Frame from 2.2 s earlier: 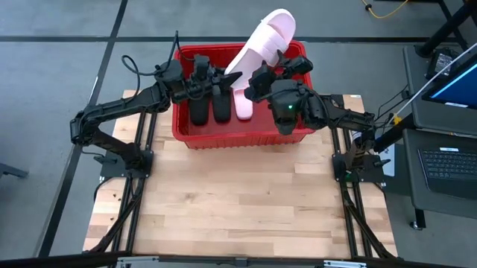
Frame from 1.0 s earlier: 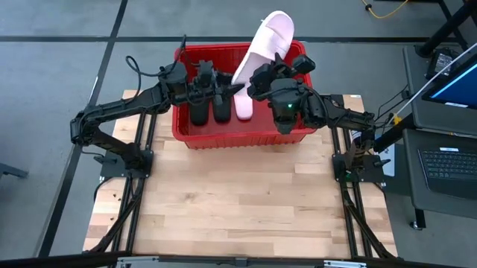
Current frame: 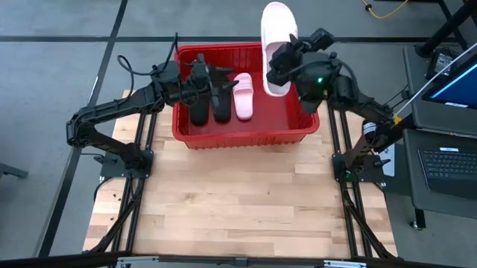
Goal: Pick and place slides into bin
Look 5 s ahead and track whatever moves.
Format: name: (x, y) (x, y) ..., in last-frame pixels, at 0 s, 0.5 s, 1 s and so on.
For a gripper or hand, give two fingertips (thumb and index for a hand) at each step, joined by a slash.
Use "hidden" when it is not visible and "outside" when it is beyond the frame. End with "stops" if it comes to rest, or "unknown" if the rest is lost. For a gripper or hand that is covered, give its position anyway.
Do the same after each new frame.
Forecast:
pink slide sandal: (278, 49) (284, 47) (283, 56) (277, 73) (272, 82) (270, 83) (270, 81) (268, 83) (266, 85) (265, 88) (265, 90)
human hand: outside outside outside (321, 264)/(328, 259) (309, 260)/(316, 255) (305, 256)/(312, 248) (303, 251)/(309, 242) (297, 245)/(303, 235) (294, 242)/(299, 231) (289, 239)/(295, 228) (289, 238)/(294, 226)
robot's left gripper: (235, 70)/(238, 81) (233, 66)/(234, 69) (233, 68)/(233, 68) (240, 75)/(240, 75) (238, 67)/(238, 67) stops
robot's right gripper: (290, 36)/(291, 35) (293, 30)/(294, 30) (291, 39)/(291, 38) (281, 57)/(282, 57) (277, 68)/(277, 68) (275, 77)/(275, 76) (273, 73)/(273, 73) (271, 74)/(271, 74) (271, 78)/(271, 77) (270, 82)/(270, 82) (268, 81)/(268, 81)

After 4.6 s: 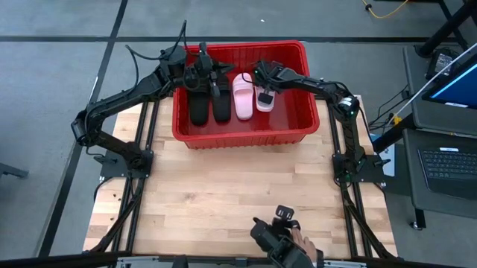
human hand: (288, 239)/(294, 228) (289, 238)/(294, 226) (289, 236)/(295, 223) (289, 239)/(294, 226) (288, 243)/(293, 233) (287, 247)/(292, 237) outside outside outside outside outside
robot's left gripper: (235, 66)/(235, 66) (235, 67)/(235, 67) (234, 68)/(234, 68) (234, 68)/(235, 68) (234, 69)/(234, 70) (234, 69)/(234, 69) (225, 65)/(225, 65) (215, 75)/(215, 75) (192, 93)/(192, 93) (171, 111)/(171, 111) (177, 119)/(177, 119)
robot's right gripper: (269, 83)/(269, 82) (268, 82)/(269, 81) (268, 84)/(269, 80) (267, 83)/(269, 76) (268, 85)/(270, 78) (265, 77)/(265, 77) (259, 61)/(259, 61) (250, 77)/(250, 77) (233, 87)/(233, 87) (218, 102)/(218, 102) (209, 118)/(209, 118)

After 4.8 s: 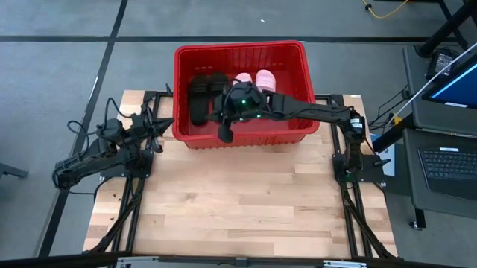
robot's left gripper: (175, 118)/(175, 118) (181, 122)/(181, 122) (183, 123)/(183, 123) stops
robot's right gripper: (206, 117)/(206, 117) (222, 115)/(222, 115) (253, 115)/(253, 114) (277, 117)/(277, 117) (291, 139)/(291, 138) (307, 150)/(307, 150) (300, 151)/(300, 151) (300, 157)/(300, 156) (301, 157)/(301, 156) (302, 162)/(302, 162) (302, 162)/(302, 162)

